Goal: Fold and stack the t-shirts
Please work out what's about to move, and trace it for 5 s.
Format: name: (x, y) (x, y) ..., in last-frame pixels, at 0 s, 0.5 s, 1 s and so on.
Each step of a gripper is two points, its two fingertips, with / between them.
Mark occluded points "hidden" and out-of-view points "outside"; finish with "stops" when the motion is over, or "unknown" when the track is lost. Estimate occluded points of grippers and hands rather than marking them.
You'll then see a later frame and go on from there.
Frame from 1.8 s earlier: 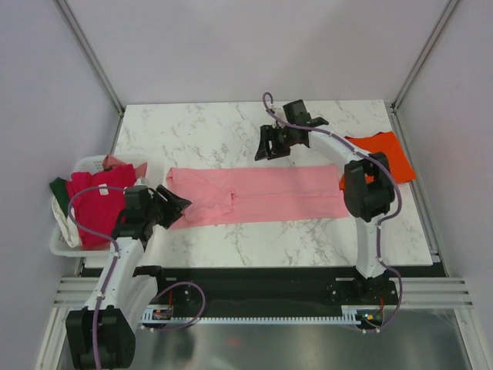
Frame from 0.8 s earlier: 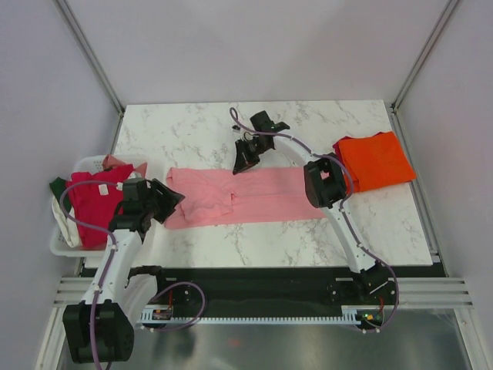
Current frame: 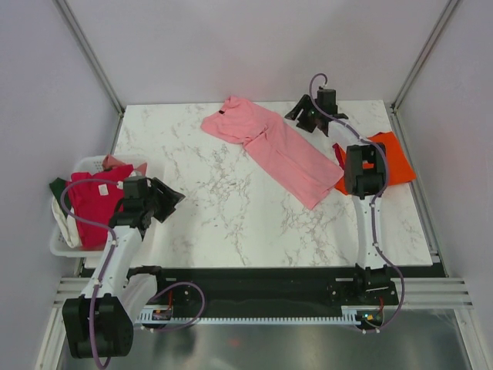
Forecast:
pink t-shirt: (274, 149) (274, 149) (274, 149) (274, 149) (274, 149) (257, 173) (254, 176) (253, 177) stops
robot's left gripper: (174, 207)/(183, 196) (181, 204)/(191, 194) (191, 211)/(201, 203) (190, 211)/(201, 204) (190, 211)/(201, 203) (190, 211)/(201, 203) (206, 224)/(217, 218) (223, 242)/(234, 236) (225, 244)/(236, 238) (226, 245)/(234, 241) (229, 252)/(235, 249)
robot's right gripper: (286, 117)/(296, 124) (289, 151)/(303, 151) (294, 192)/(305, 189) (299, 203)/(306, 200) (305, 202)/(305, 202) (235, 241)/(245, 236) (259, 221)/(269, 220) (289, 233)/(299, 233) (292, 244)/(292, 244) (287, 247)/(292, 247) (288, 247)/(291, 247)

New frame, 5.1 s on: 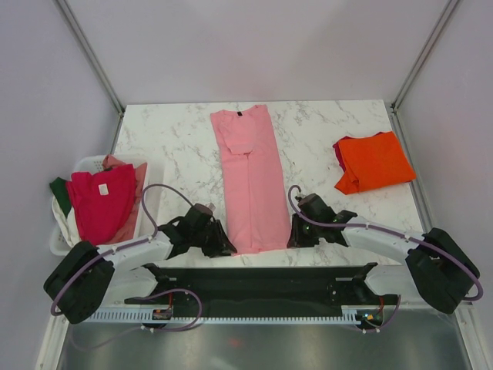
pink t-shirt: (251, 180) (251, 178) (250, 167) (250, 159) (249, 155) (249, 154) (249, 154) (249, 154) (249, 154) (254, 165) (254, 175)
robot's left gripper: (231, 252)/(235, 250) (233, 250)/(233, 250) (234, 223)/(234, 223) (231, 189)/(231, 189) (228, 171)/(228, 171) (220, 171)/(229, 159) (220, 199)/(228, 191) (224, 204)/(230, 199) (226, 203)/(232, 198) (227, 206)/(227, 206) (216, 220)/(223, 216)
robot's right gripper: (288, 247)/(290, 247) (291, 244)/(291, 244) (289, 214)/(289, 214) (282, 176)/(282, 176) (275, 157)/(275, 157) (273, 156)/(287, 159) (281, 187)/(292, 189) (282, 192)/(284, 193) (282, 193)/(282, 193) (283, 208)/(283, 208) (284, 216)/(290, 216)

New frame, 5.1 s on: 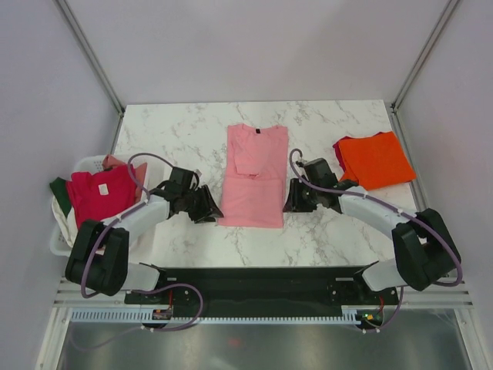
robot's left gripper: (215, 219)/(222, 215) (218, 187)/(225, 184) (222, 184)/(228, 181) (222, 184)/(229, 181) (225, 182)/(228, 180) (227, 181)/(227, 181) (227, 170)/(227, 170) (224, 166)/(235, 161) (212, 184)/(231, 175) (212, 194)/(230, 185) (213, 212)/(227, 206)
robot's right gripper: (284, 210)/(289, 211) (278, 186)/(283, 186) (278, 184)/(284, 185) (281, 184)/(281, 184) (282, 183)/(282, 183) (282, 183)/(282, 183) (285, 172)/(285, 172) (280, 166)/(295, 168) (286, 172)/(296, 174) (286, 164)/(295, 167) (288, 199)/(298, 201)

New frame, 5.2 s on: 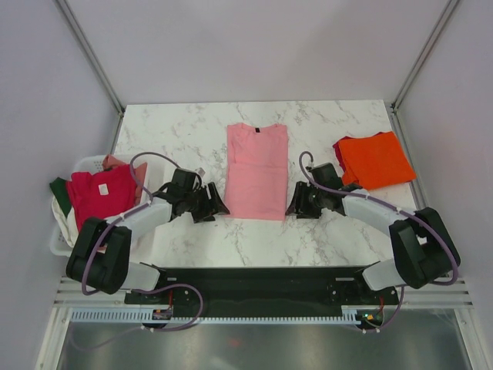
pink t-shirt: (256, 173) (256, 173) (256, 173) (256, 173) (256, 173) (256, 174) (255, 182) (255, 184) (256, 176) (253, 168) (250, 164)
robot's left gripper: (215, 218)/(228, 212) (216, 218)/(227, 214) (218, 220)/(226, 216) (222, 214)/(226, 212) (227, 212)/(227, 212) (226, 213)/(226, 213) (225, 224)/(225, 224) (227, 227)/(227, 227) (229, 192)/(229, 192) (223, 160)/(223, 160) (210, 144)/(222, 129)
robot's right gripper: (286, 214)/(296, 216) (281, 219)/(289, 221) (282, 220)/(282, 220) (281, 220)/(281, 220) (279, 217)/(287, 219) (281, 218)/(281, 218) (286, 218)/(286, 218) (294, 214)/(294, 214) (294, 178)/(294, 178) (280, 148)/(280, 148) (263, 135)/(278, 140)

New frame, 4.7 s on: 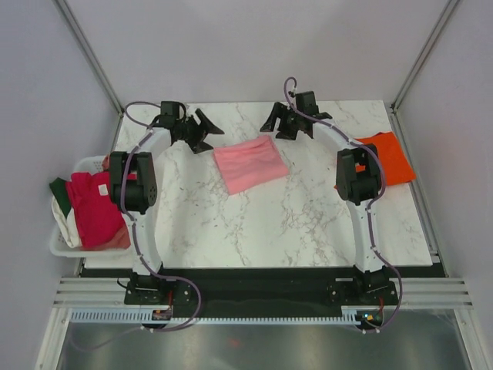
folded orange and dark red t-shirt stack: (374, 162) (374, 162) (374, 162) (374, 162) (374, 162) (374, 162) (374, 162) (374, 162) (374, 162) (370, 164) (346, 164)
robot's left gripper: (214, 147)/(223, 134) (208, 155)/(221, 142) (213, 167)/(226, 156) (214, 165)/(227, 155) stops
robot's right gripper: (262, 130)/(276, 136) (264, 138)/(278, 141) (259, 141)/(269, 143) (264, 145)/(264, 145) (268, 150)/(268, 150) (283, 156)/(295, 157) (325, 160)/(336, 159) (334, 162)/(342, 161) (341, 160)/(347, 159) (341, 163)/(341, 163) (304, 160)/(310, 159)

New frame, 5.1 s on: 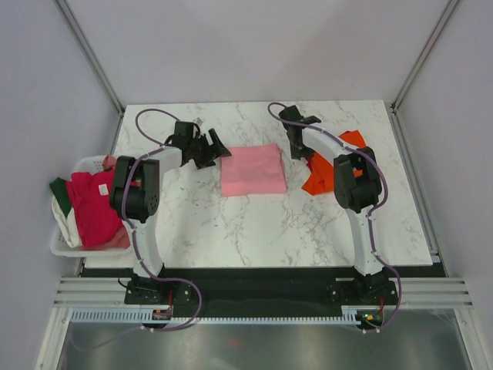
pink t-shirt: (253, 170) (253, 170) (253, 170) (253, 170) (253, 169) (253, 167) (253, 172) (296, 164) (338, 162) (347, 160) (355, 157)
robot's left gripper: (215, 163)/(230, 154) (213, 164)/(229, 155) (212, 164)/(228, 155) (216, 161)/(229, 154) (220, 160)/(229, 154) (227, 155)/(227, 155) (229, 155)/(229, 155) (256, 148)/(256, 148) (325, 163)/(325, 163) (334, 160)/(334, 160) (329, 149)/(329, 149)
robot's right gripper: (301, 158)/(308, 158) (281, 138)/(293, 138) (270, 139)/(284, 142) (273, 150)/(284, 155) (271, 147)/(279, 151) (273, 149)/(273, 149) (274, 150)/(274, 150) (320, 124)/(320, 124) (384, 140)/(384, 140) (385, 138)/(385, 138) (384, 128)/(384, 128)

